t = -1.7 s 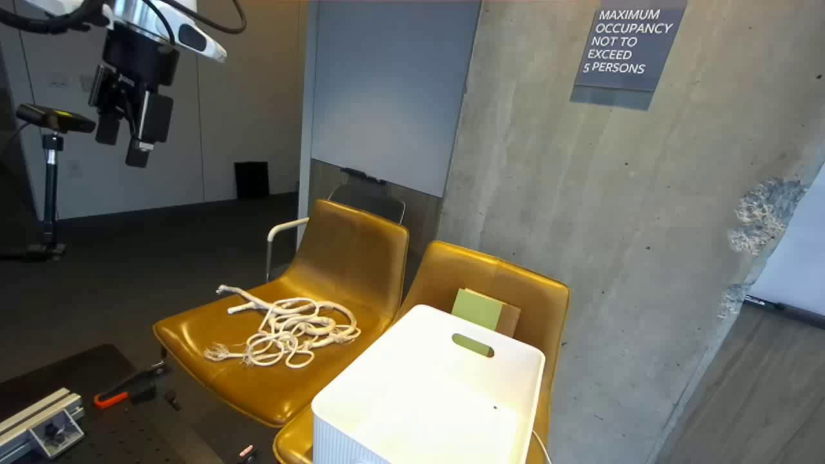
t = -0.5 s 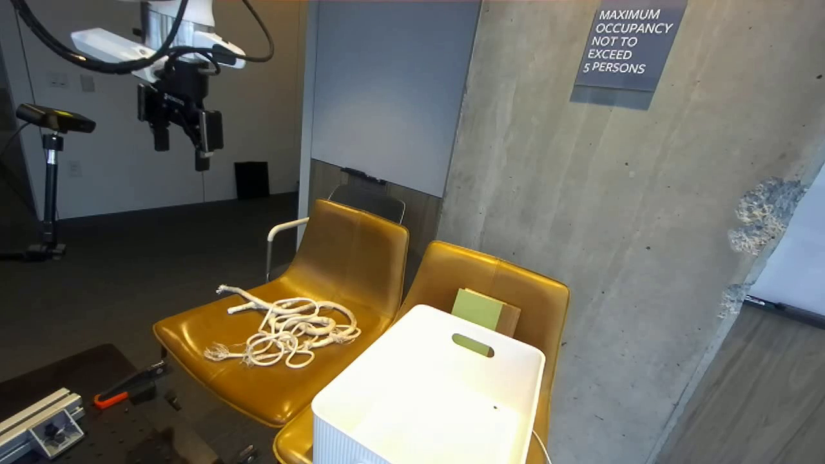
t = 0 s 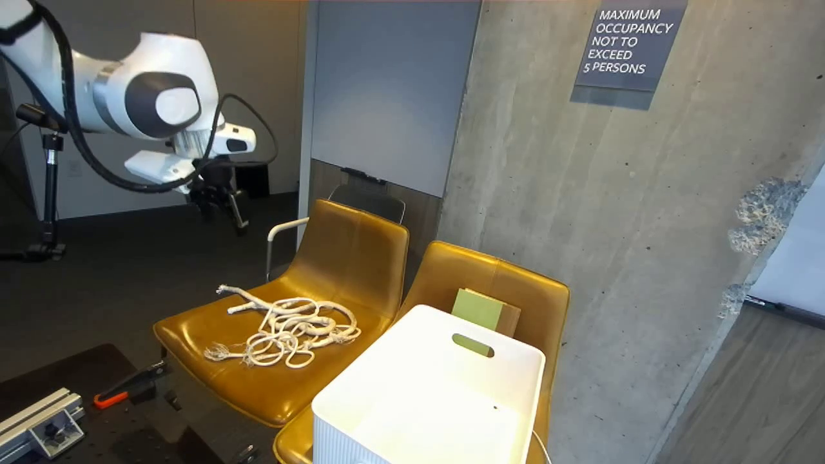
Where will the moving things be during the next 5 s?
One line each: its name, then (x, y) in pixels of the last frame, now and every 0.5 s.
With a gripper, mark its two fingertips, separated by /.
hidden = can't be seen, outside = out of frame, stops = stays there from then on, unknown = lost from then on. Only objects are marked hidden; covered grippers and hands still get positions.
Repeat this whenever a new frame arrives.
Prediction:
gripper: (244, 232)/(214, 221) (280, 281)/(253, 274) (281, 309)/(259, 302) (306, 325)/(286, 318) (307, 353)/(287, 346) (307, 314)/(288, 309) (308, 303)/(289, 299) (297, 327)/(278, 322) (289, 342)/(276, 339) (280, 343)/(279, 342) (287, 313)/(287, 313)

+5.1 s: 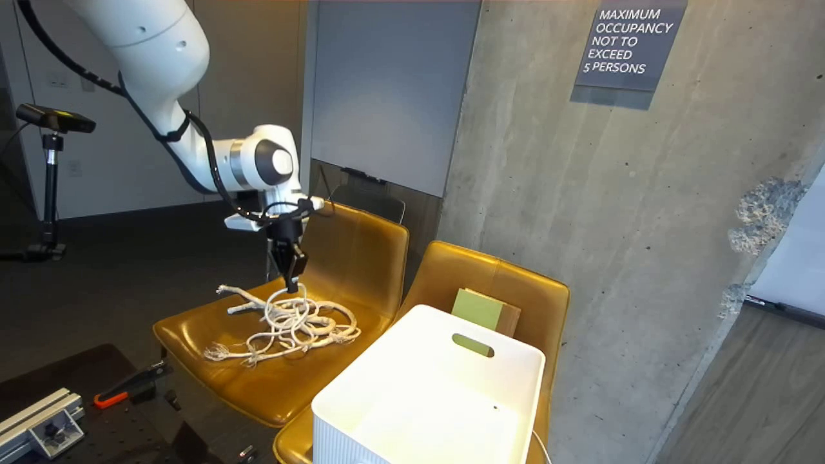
thin knotted white rope: (294, 322) (314, 273) (340, 237) (382, 226) (419, 220) (433, 242) (447, 265) (449, 303) (440, 358) (437, 379) (437, 396)
gripper: (295, 290)/(294, 290) (323, 200)/(322, 200) (347, 107)/(346, 107) (398, 75)/(398, 76) (470, 83)/(468, 83) (515, 111)/(514, 112) (527, 143)/(526, 144) (509, 247)/(508, 247) (486, 329)/(485, 329) (475, 323)/(456, 318) (414, 247)/(383, 241)

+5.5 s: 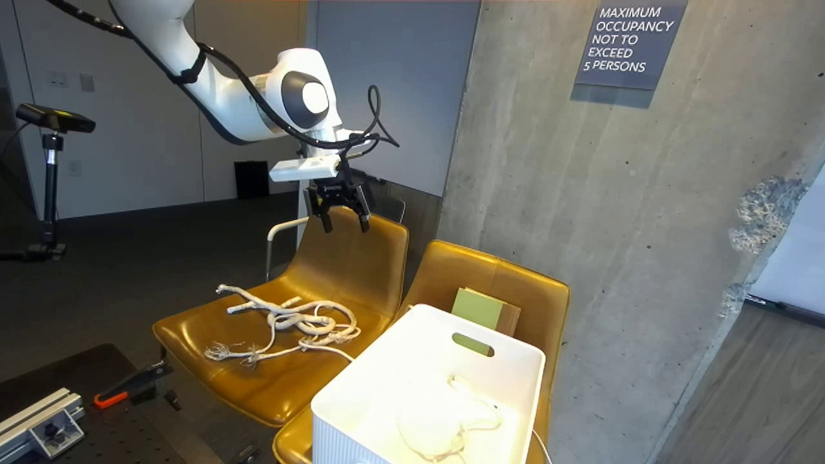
thin knotted white rope: (436, 411) (436, 411) (436, 411) (436, 411) (436, 411) (436, 410) (436, 407) (436, 404) (435, 387) (449, 366) (455, 391)
gripper: (367, 229)/(334, 230) (340, 272)/(304, 277) (349, 292)/(312, 302) (354, 315)/(319, 328) (364, 332)/(329, 345) (358, 348)/(331, 358) (351, 353)/(344, 356) (362, 346)/(359, 347) (403, 287)/(400, 287) (464, 220)/(460, 221) (514, 288)/(510, 289)

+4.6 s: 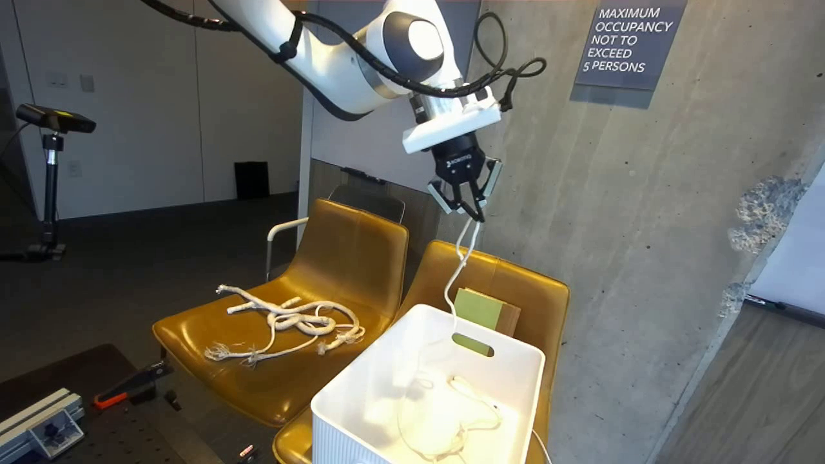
thin knotted white rope: (452, 363) (456, 398) (451, 427) stops
gripper: (482, 221)/(479, 222) (507, 307)/(503, 308) (474, 333)/(450, 330) (407, 252)/(366, 241) (310, 228)/(274, 216) (273, 246)/(238, 235) (261, 298)/(228, 289) (277, 319)/(245, 311) (294, 335)/(264, 329) (294, 337)/(280, 335) (290, 334)/(287, 334)

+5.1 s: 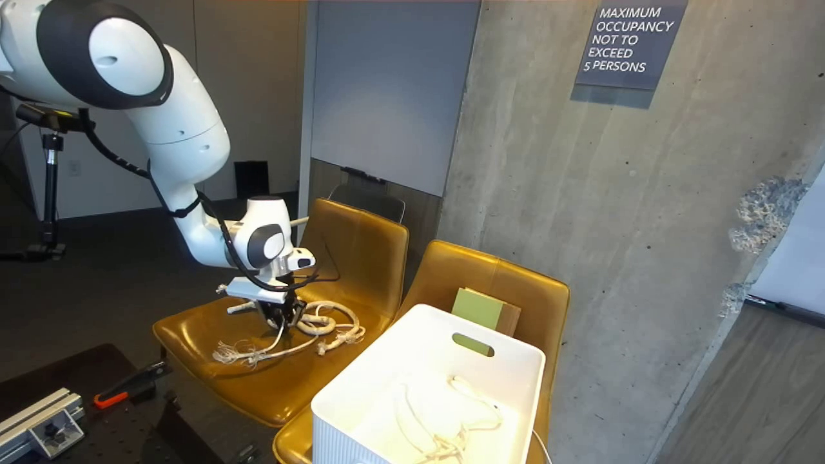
thin white rope with frayed ends: (268, 343) (286, 321) (331, 285) (402, 258) (442, 264) (473, 278) (450, 340) (450, 415) (450, 432) stops
gripper: (288, 330)/(285, 330) (301, 279)/(298, 279) (350, 234)/(347, 233) (430, 192)/(427, 192) (494, 174)/(489, 174) (504, 196)/(500, 196) (496, 269)/(492, 267) (496, 291)/(476, 286) (457, 238)/(418, 233) (356, 232)/(321, 225) (302, 252)/(271, 245)

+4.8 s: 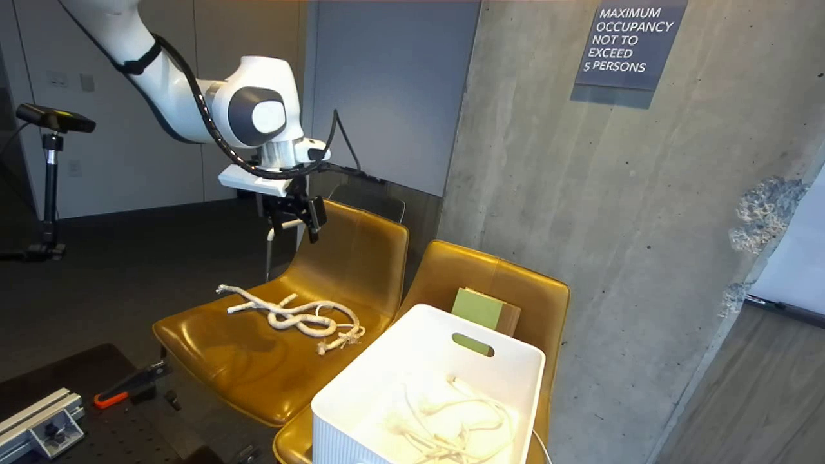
thick white rope: (290, 320) (290, 320) (290, 320) (290, 320) (290, 320) (293, 319) (295, 318) (306, 311) (355, 281) (417, 252) (481, 232)
gripper: (315, 240)/(283, 233) (297, 274)/(268, 265) (303, 290)/(277, 281) (310, 307)/(284, 298) (313, 313)/(288, 304) (312, 324)/(293, 317) (304, 320)/(299, 318) (317, 308)/(314, 307) (356, 253)/(353, 253) (415, 203)/(411, 202) (508, 183)/(502, 183)

